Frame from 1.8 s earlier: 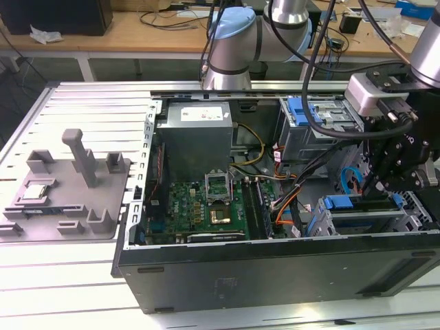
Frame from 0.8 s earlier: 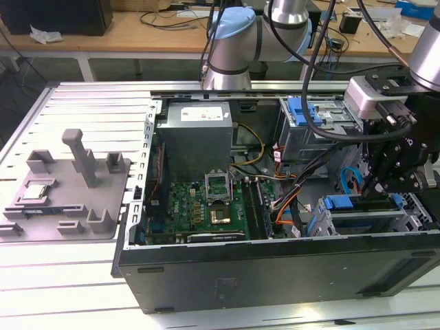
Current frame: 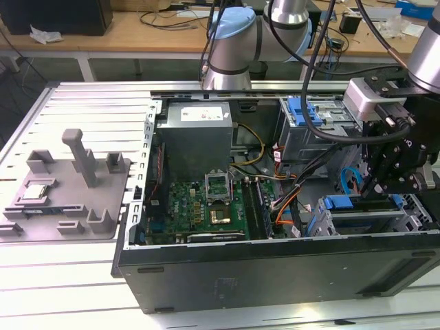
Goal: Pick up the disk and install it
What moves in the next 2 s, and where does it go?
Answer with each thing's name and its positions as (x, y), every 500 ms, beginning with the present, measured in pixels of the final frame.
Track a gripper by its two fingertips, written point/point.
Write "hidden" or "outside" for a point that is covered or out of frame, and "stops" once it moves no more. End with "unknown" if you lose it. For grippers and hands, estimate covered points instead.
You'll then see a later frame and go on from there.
gripper: (367, 192)/(369, 196) (367, 192)/(369, 196) (367, 192)/(369, 195) (365, 185)/(374, 199) (348, 166)/(348, 167)

